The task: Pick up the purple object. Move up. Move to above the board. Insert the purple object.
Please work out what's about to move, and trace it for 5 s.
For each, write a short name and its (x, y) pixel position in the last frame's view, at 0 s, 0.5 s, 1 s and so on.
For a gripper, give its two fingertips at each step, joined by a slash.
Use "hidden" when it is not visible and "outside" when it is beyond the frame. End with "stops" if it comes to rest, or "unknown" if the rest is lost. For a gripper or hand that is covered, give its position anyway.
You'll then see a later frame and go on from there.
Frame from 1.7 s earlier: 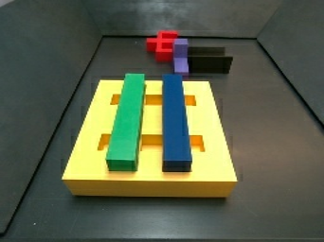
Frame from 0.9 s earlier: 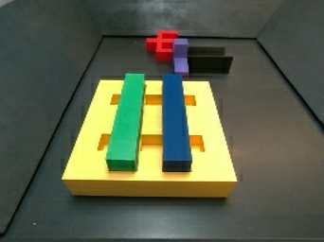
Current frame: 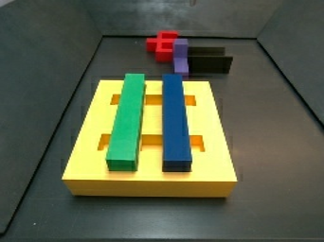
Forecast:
robot gripper: (192, 6)/(171, 0) (196, 11)/(173, 2) (198, 16)/(177, 4) (195, 23)/(183, 9) (193, 40)/(186, 23) (188, 53)/(183, 35) (183, 59)/(180, 41) (182, 61)/(179, 44) (181, 58)/(179, 45) (181, 52)/(180, 45) (182, 50)/(180, 43)

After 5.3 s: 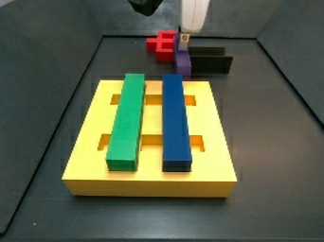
purple three-legged block: (182, 56) (186, 30) (190, 0) hidden hidden hidden hidden hidden (160, 11) (156, 32) (150, 67)
robot gripper: (183, 50)/(180, 43) (187, 16)/(184, 10) outside outside outside outside outside outside outside outside outside

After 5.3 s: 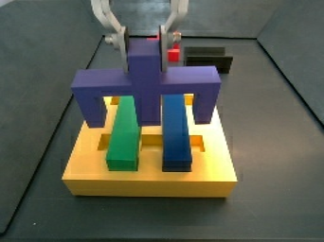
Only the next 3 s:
purple three-legged block: (146, 87) (144, 99) (147, 108) (151, 117) (150, 121) (151, 122) (153, 126)
robot gripper: (164, 71)/(126, 72) (160, 87)/(125, 87) (164, 97)/(130, 97) (167, 106)/(135, 107) (167, 111)/(135, 110) (168, 112)/(137, 112) (169, 118)/(139, 117)

